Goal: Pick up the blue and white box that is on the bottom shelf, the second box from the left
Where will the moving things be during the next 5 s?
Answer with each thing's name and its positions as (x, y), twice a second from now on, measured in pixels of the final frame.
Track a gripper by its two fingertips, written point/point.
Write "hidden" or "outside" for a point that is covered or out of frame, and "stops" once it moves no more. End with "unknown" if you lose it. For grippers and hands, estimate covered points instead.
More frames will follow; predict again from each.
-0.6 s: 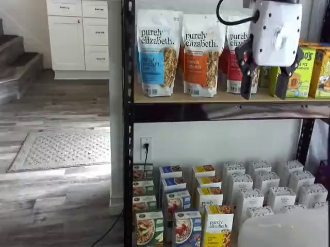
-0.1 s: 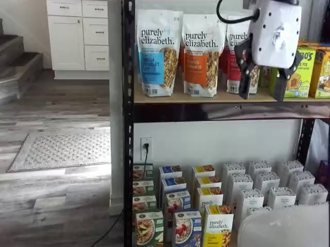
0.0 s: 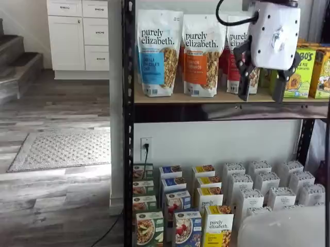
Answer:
white gripper with black fingers: (244, 100)/(278, 102) (235, 122)/(267, 123) (226, 144)/(257, 145) (217, 166)/(246, 166) (209, 178)/(238, 177) (202, 191)/(231, 189) (198, 201)/(226, 199) (194, 206)/(221, 204) (191, 209)/(217, 207) (191, 210)/(216, 208) (189, 214)/(212, 211)

